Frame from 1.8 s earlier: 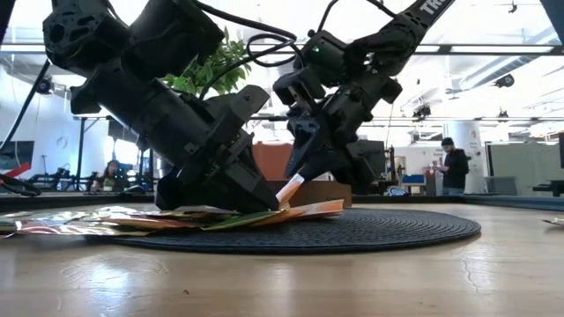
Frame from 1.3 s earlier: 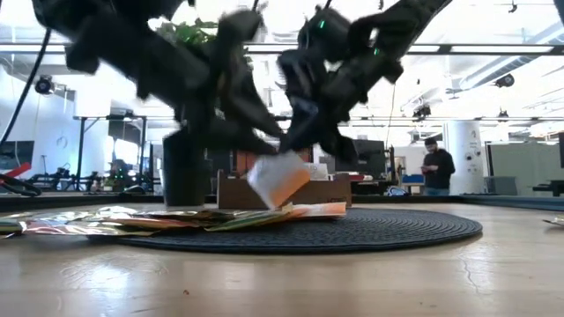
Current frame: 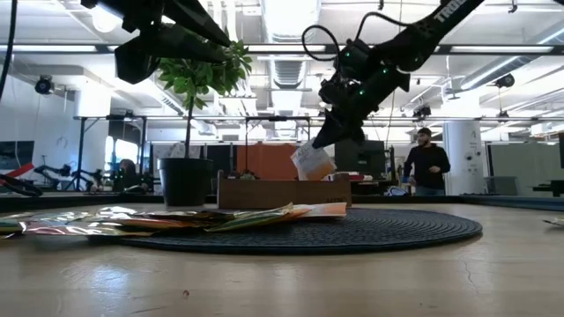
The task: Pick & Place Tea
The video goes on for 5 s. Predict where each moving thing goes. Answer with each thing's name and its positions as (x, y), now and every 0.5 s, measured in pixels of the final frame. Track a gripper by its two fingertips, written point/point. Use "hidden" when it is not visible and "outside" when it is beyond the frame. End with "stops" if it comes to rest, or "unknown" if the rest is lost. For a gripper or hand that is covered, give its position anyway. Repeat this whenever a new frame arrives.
white and orange Tazo tea packet: (314, 163) (316, 172) (317, 177) (318, 180) (318, 180) (318, 180) (318, 180) (318, 180) (318, 178) (317, 173) (318, 170)
robot's left gripper: (224, 57)/(230, 46) (222, 61)/(228, 51) (222, 61)/(228, 51) (222, 61)/(228, 51) (222, 61)/(228, 52) (223, 92)/(229, 86) (228, 104)/(233, 100) (227, 105)/(233, 101) (227, 105)/(233, 101) (224, 108)/(230, 105) (223, 110)/(228, 106)
robot's right gripper: (312, 150)/(312, 150) (314, 162)/(314, 162) (320, 168)/(321, 168) (330, 168)/(334, 169) (320, 145)/(323, 145) (314, 149)/(316, 149) (312, 161)/(312, 161) (315, 165)/(315, 166) (322, 165)/(322, 166) (318, 158)/(318, 158) (315, 165)/(315, 165)

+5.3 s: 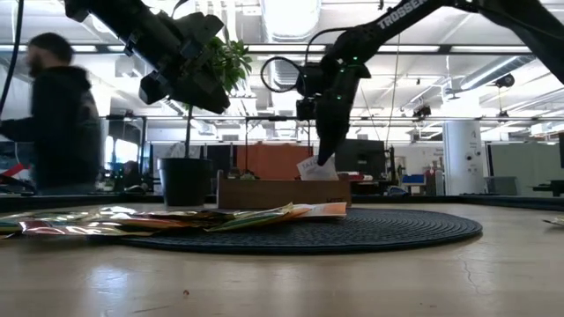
white and orange Tazo tea packet: (319, 173) (319, 170) (318, 171) (319, 178) (318, 183) (318, 185) (318, 186) (316, 186) (314, 186) stops
wooden tea box: (285, 194) (285, 194) (285, 194) (287, 194) (288, 194) (288, 194) (288, 194) (285, 194) (279, 194) (273, 194) (273, 194)
robot's left gripper: (223, 110)/(228, 106) (223, 110)/(229, 106) (223, 111)/(229, 106) (222, 111)/(229, 106) (222, 111)/(229, 106) (222, 111)/(228, 107) (222, 111)/(228, 107) (221, 113)/(227, 108) (220, 113)/(226, 109) (220, 113)/(226, 109) (201, 133)/(208, 129)
robot's right gripper: (321, 166)/(321, 166) (327, 159)/(327, 159) (322, 163)/(322, 163) (326, 175)/(326, 175) (322, 172)/(321, 171) (320, 155)/(322, 155) (334, 200)/(337, 202) (328, 197)/(331, 199) (338, 193)/(340, 196) (354, 171)/(357, 174) (386, 162)/(388, 165)

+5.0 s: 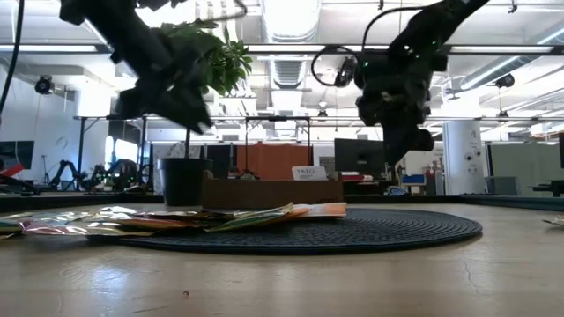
green tea packet: (559, 222) (559, 222) (559, 222) (559, 222) (559, 222) (559, 222) (559, 222) (559, 222) (549, 219) (503, 207) (457, 195)
robot's left gripper: (201, 133)/(208, 129) (198, 169)/(205, 165) (209, 183)/(216, 181) (209, 179)/(216, 177) (213, 179)/(220, 177) (223, 130)/(228, 126) (223, 105)/(227, 98) (228, 86)/(234, 76) (228, 91)/(234, 81) stops
robot's right gripper: (386, 162)/(388, 165) (365, 167)/(369, 170) (361, 164)/(365, 167) (353, 174)/(357, 176) (347, 187)/(351, 189) (444, 155)/(446, 157) (529, 148)/(518, 155) outside/(541, 191) outside/(562, 222) outside/(559, 237) (472, 215)/(471, 214)

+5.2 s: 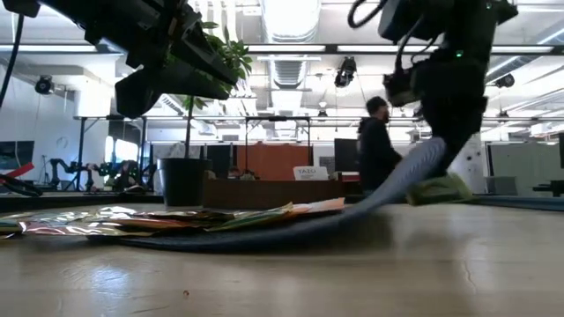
green tea packet: (439, 190) (370, 127) (300, 110) (267, 150) (266, 165) (269, 170) (271, 178) (271, 184) (271, 187) stops
robot's left gripper: (229, 93)/(236, 83) (232, 88)/(238, 77) (206, 47)/(211, 36) (175, 44)/(180, 35) (169, 51)/(174, 43) (169, 51)/(175, 43) (169, 51)/(175, 43) (169, 51)/(175, 43) (167, 57)/(173, 50) (117, 159)/(126, 156) (60, 206)/(72, 204)
robot's right gripper: (443, 172)/(443, 172) (422, 108)/(422, 108) (298, 104)/(298, 104) (271, 150)/(271, 150) (273, 157)/(273, 157) (278, 162)/(278, 162) (278, 169)/(278, 169) (276, 173)/(277, 171) (280, 125)/(282, 124) (296, 108)/(298, 116) (222, 91)/(230, 108)

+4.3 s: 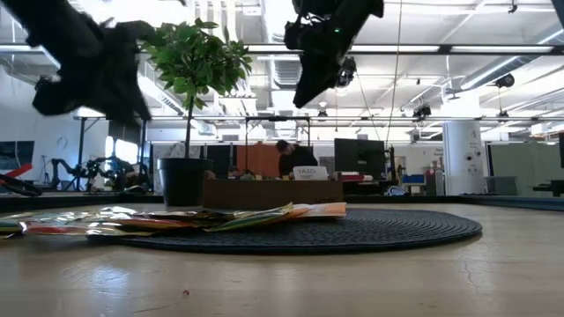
green tea packet: (107, 213) (107, 213) (107, 213) (107, 213) (107, 213) (107, 213) (106, 210) (107, 204) (111, 196) (141, 168) (218, 106)
robot's left gripper: (142, 130)/(149, 124) (88, 187)/(99, 184) (69, 213)/(81, 210) (92, 210)/(103, 205) (98, 201)/(108, 196) (94, 212)/(104, 206) (96, 213)/(106, 207) (96, 211)/(106, 204) (112, 198)/(114, 196) (144, 145)/(144, 145) (235, 99)/(235, 99)
robot's right gripper: (295, 105)/(297, 109) (256, 101)/(262, 115) (172, 103)/(182, 122) (145, 165)/(157, 175) (130, 175)/(142, 183) (119, 183)/(131, 189) (127, 208)/(138, 212) (130, 214)/(141, 219) (128, 210)/(139, 215) (190, 104)/(197, 109) (312, 50)/(319, 54)

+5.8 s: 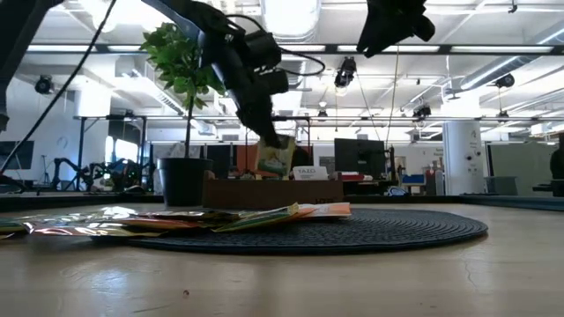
green tea packet: (275, 156) (276, 170) (274, 179) (274, 184) stops
round black placemat: (291, 230) (291, 230) (291, 230) (291, 230) (291, 230) (291, 230) (291, 230) (291, 230) (288, 230) (283, 229) (279, 229)
robot's left gripper: (275, 146)/(275, 146) (278, 161)/(278, 161) (272, 167)/(272, 167) (265, 163)/(267, 162) (276, 100)/(279, 95) (287, 66)/(289, 57) (321, 60)/(325, 44) (380, 59)/(386, 37) (481, 131)/(497, 117) (479, 230)/(496, 230) (468, 233)/(485, 233)
robot's right gripper: (357, 55)/(364, 59) (357, 56)/(364, 60) (358, 57)/(365, 60) (358, 58)/(365, 61) (395, 83)/(398, 89) outside outside outside outside outside outside

